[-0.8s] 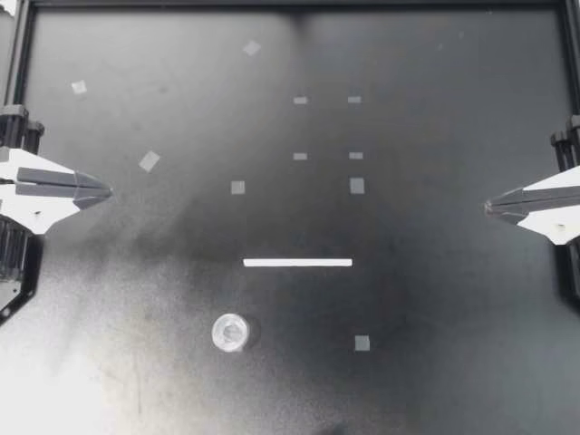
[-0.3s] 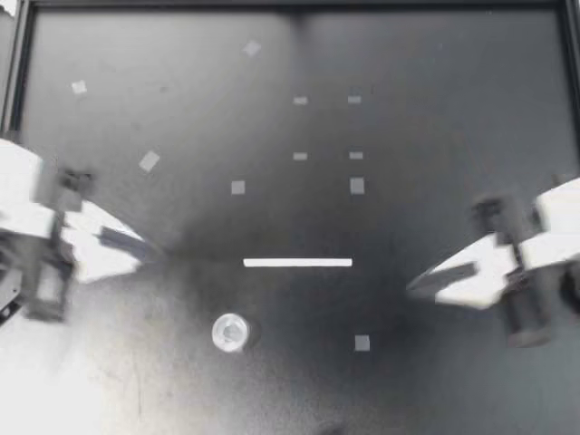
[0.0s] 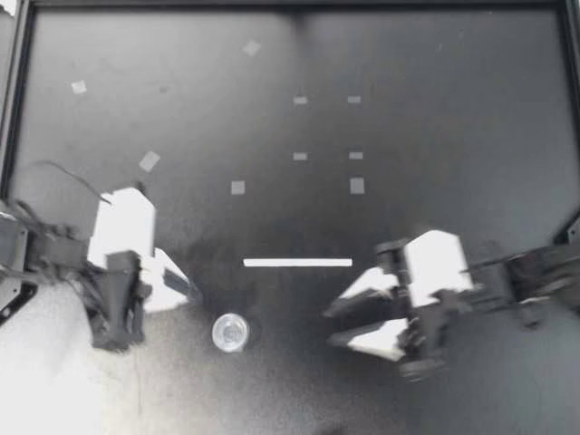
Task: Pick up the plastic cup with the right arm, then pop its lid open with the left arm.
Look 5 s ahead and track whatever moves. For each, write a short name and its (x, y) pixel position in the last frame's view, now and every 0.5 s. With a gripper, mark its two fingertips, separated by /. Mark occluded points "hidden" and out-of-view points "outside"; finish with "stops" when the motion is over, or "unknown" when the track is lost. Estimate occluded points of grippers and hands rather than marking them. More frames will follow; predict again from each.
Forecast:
clear plastic cup: (231, 332) (231, 332) (231, 332) (231, 332) (231, 332) (231, 332) (232, 333) (233, 334) (233, 334) (232, 332) (249, 314)
clear round plastic lid: (230, 333) (230, 333) (230, 333) (230, 333) (230, 333) (230, 333) (226, 333) (221, 334) (222, 334) (221, 332) (239, 315)
left gripper: (201, 295)/(200, 300) (209, 325)/(207, 328) (216, 334)/(214, 338) (220, 332)/(218, 335) (220, 331)/(218, 334) (220, 331)/(218, 334) (220, 331)/(218, 334) (219, 331)/(217, 334) (219, 331)/(217, 334) (219, 330)/(217, 334) (208, 304)/(206, 308)
right gripper: (323, 314)/(329, 340) (277, 308)/(278, 339) (254, 308)/(254, 341) (250, 310)/(250, 343) (247, 311)/(247, 344) (244, 313)/(244, 345) (241, 314)/(241, 346) (237, 316)/(236, 347) (232, 318)/(231, 351) (231, 318)/(230, 347) (249, 299)/(250, 328)

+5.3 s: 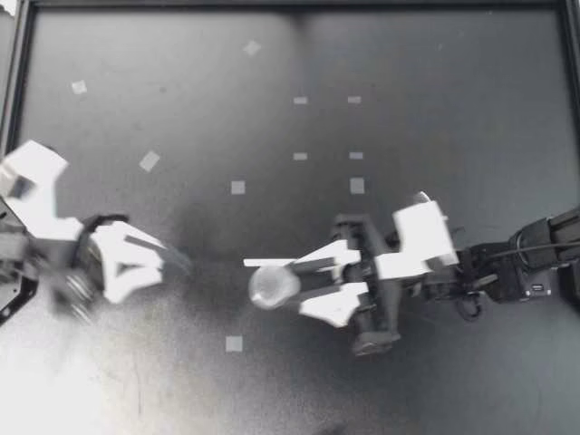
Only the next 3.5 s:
clear plastic cup: (276, 285) (249, 289) (238, 274) (242, 269) (251, 272) (252, 274) stops
clear round plastic lid: (268, 287) (244, 290) (234, 275) (221, 286) (200, 314) (194, 319) (188, 324) (188, 324)
left gripper: (192, 265)/(188, 269) (213, 259)/(209, 263) (215, 263)/(210, 266) (211, 261)/(199, 268) (206, 257)/(191, 275) (207, 255)/(196, 289) (208, 253)/(201, 303) (208, 253)/(201, 303)
right gripper: (275, 269)/(279, 301) (250, 271)/(256, 304) (236, 256)/(239, 290) (241, 252)/(242, 285) (252, 256)/(254, 288) (254, 258)/(257, 290) stops

